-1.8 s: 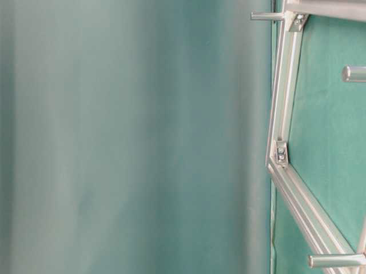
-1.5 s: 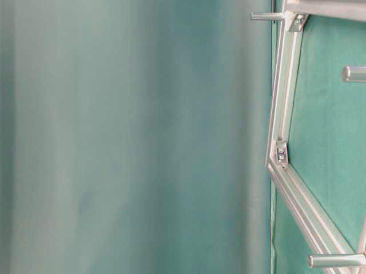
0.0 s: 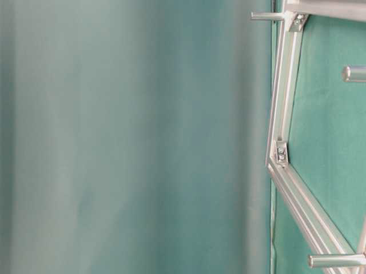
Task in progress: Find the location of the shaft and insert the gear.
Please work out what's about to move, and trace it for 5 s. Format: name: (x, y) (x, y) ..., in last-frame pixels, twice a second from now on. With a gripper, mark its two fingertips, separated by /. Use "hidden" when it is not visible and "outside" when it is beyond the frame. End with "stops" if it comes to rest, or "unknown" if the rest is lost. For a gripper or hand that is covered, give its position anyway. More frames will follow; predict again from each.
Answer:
blue plastic gear: hidden hidden hidden hidden hidden hidden hidden hidden (310, 23) (324, 46) (332, 51)
black robot gripper: outside outside outside outside outside outside outside outside (306, 16)/(288, 29) (324, 37)/(303, 45) (341, 41)/(317, 47)

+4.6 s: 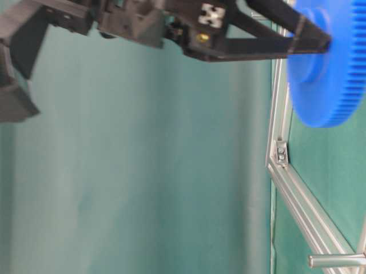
blue plastic gear: (328, 49) (333, 51) (332, 68) (332, 85) (332, 91) (335, 81) (337, 71) (338, 78) (339, 73) (337, 63) (342, 63)
black robot gripper: (329, 43)/(308, 50) (345, 40)/(320, 46) (342, 60)/(318, 65) (340, 81)/(316, 85) (340, 88)/(315, 92) (343, 76)/(318, 81) (346, 64)/(320, 69) (348, 72)/(322, 78) (348, 66)/(322, 74) (345, 53)/(320, 64) (351, 56)/(327, 65)

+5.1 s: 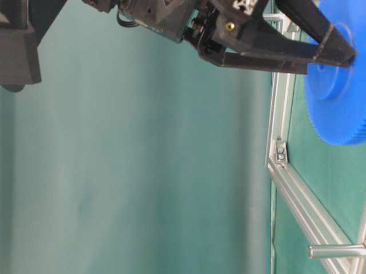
blue plastic gear: (344, 64) (343, 65) (342, 66) (349, 67) (360, 70) stops
black robot gripper: (353, 57)/(329, 66) (351, 58)/(327, 67) (351, 60)/(327, 67) (363, 61)/(339, 68) (365, 62)/(364, 68) (365, 62)/(365, 69) (365, 64)/(365, 67) (336, 57)/(322, 61) (289, 38)/(268, 46) (259, 19)/(236, 27) (248, 6)/(227, 9)

